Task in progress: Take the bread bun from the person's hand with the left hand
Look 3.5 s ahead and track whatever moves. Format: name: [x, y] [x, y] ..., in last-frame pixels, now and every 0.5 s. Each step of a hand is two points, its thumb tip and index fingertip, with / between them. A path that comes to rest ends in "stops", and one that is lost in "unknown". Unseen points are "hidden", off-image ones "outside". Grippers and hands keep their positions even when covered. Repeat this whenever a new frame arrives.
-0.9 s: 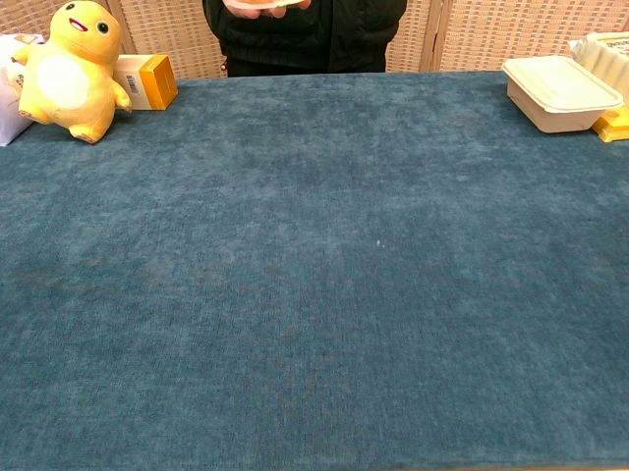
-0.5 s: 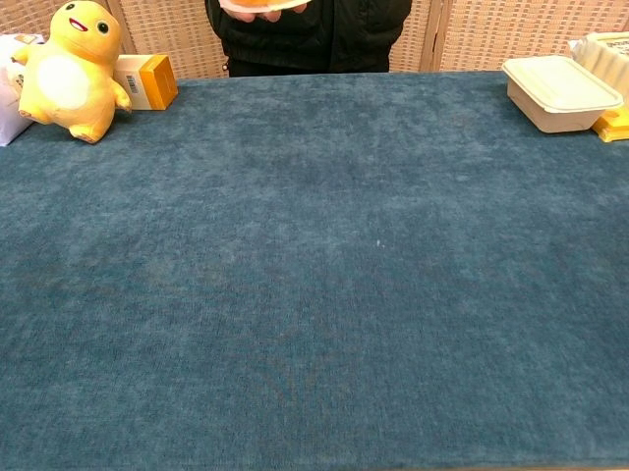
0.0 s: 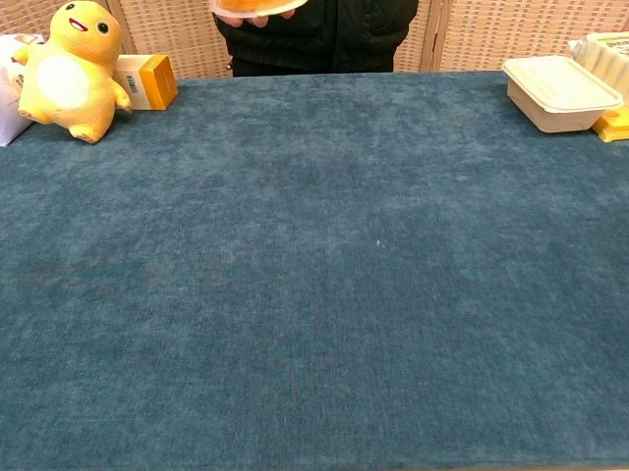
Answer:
orange bun in clear packaging: [255, 2] hidden hidden hidden hidden hidden hidden [94, 192]
human hand: [210, 2]/[236, 25] [210, 0]/[229, 10] outside outside outside [217, 0]/[239, 5] [212, 2]/[236, 27] [208, 4]/[235, 40]

